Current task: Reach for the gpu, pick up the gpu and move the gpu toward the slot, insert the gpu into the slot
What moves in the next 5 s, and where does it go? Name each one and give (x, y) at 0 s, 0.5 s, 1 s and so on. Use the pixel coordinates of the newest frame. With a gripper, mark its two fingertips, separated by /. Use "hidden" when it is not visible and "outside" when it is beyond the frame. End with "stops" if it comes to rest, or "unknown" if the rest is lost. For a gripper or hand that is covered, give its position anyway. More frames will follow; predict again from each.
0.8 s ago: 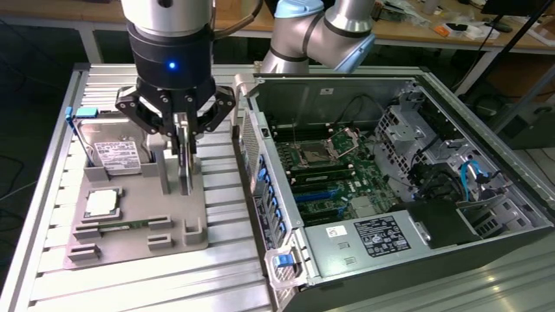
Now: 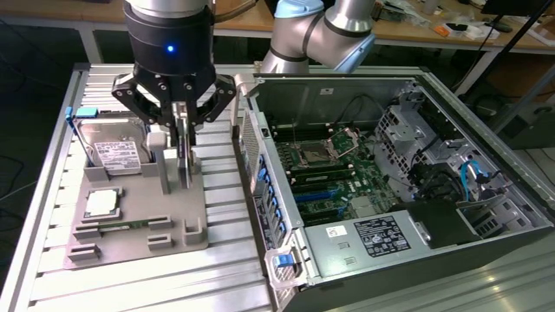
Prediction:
graphics card: (183, 146) (182, 140) (182, 133) (181, 123) (180, 113) (182, 107) (189, 107) (194, 102) (200, 97) (208, 94) (223, 94)
gripper: (191, 141)/(178, 142) (191, 136)/(177, 136) (190, 129)/(176, 129) (189, 119)/(175, 120) (189, 111)/(174, 112) (190, 106)/(175, 106) (198, 106)/(184, 106) (203, 101)/(188, 102) (206, 95)/(192, 96) (216, 94)/(201, 94) (230, 93)/(216, 93)

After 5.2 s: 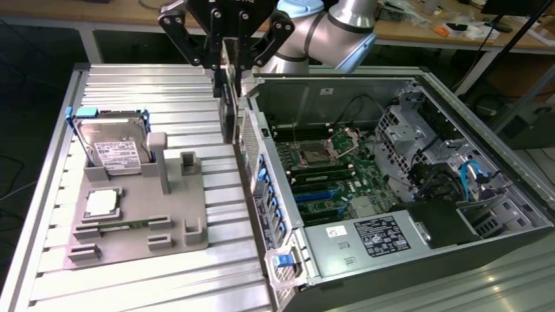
graphics card: (229, 94) (242, 95) (256, 96) (272, 97) (285, 97) (297, 98) (309, 99) (321, 99) (332, 100) (344, 100) (356, 100)
gripper: (236, 93)/(222, 93) (250, 93)/(236, 93) (263, 92)/(249, 92) (279, 92)/(266, 92) (292, 91)/(279, 92) (305, 91)/(293, 91) (317, 91)/(305, 91) (328, 90)/(316, 90) (342, 90)/(331, 90) (354, 90)/(343, 90) (363, 89)/(353, 89)

